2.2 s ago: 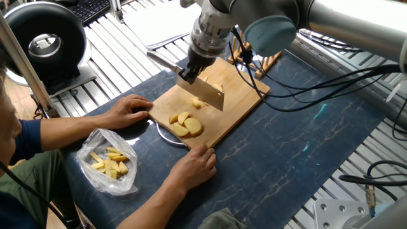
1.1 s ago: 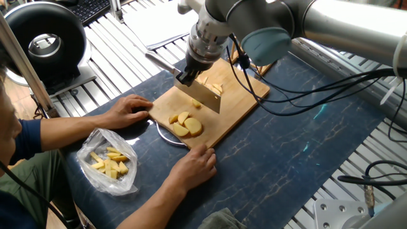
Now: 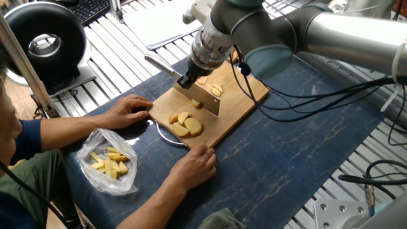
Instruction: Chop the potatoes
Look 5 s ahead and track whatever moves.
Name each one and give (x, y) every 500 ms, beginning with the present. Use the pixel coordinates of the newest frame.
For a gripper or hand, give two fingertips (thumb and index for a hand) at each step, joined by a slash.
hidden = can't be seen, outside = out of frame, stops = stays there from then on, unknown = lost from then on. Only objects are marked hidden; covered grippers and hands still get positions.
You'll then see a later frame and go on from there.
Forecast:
steel cleaver: (188, 87) (190, 85) (191, 83) (192, 81) (194, 79) (193, 78) (191, 76) (189, 76) (187, 77) stops
small potato piece: (196, 104) (197, 106) (198, 107) (200, 108) (203, 109) (199, 108) (195, 105) stops
hand on the left: (148, 114)/(153, 104) (148, 114)/(153, 104) (148, 115)/(152, 105) (155, 117)/(160, 107) (188, 115)/(193, 106) (199, 109)/(202, 103) (194, 107)/(197, 101) (181, 106)/(184, 98) (165, 110)/(167, 101) (151, 115)/(151, 104) (150, 116)/(149, 106)
gripper: (189, 87)/(189, 87) (192, 82)/(193, 82) (190, 82)/(190, 82) (190, 79)/(190, 79) (193, 78)/(193, 77) (192, 76)/(192, 76) (190, 74)/(190, 74) (188, 73)/(188, 73) (185, 75)/(185, 75) stops

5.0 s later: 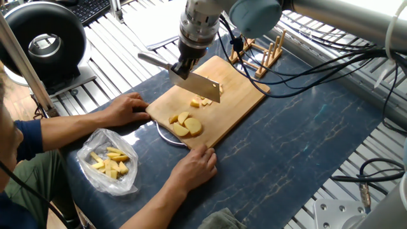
steel cleaver: (185, 79) (185, 82) (185, 84) (184, 85) (185, 86) (186, 87) (186, 87) (185, 87) (185, 87) (186, 88) (193, 80)
gripper: (183, 77)/(183, 77) (183, 80)/(183, 80) (183, 83)/(183, 83) (183, 84)/(183, 84) (183, 85)/(183, 85) (184, 86)/(184, 86) (185, 86)/(185, 85) (184, 85)/(184, 85) (185, 86)/(185, 86) (184, 87)/(184, 86) (191, 79)/(191, 79)

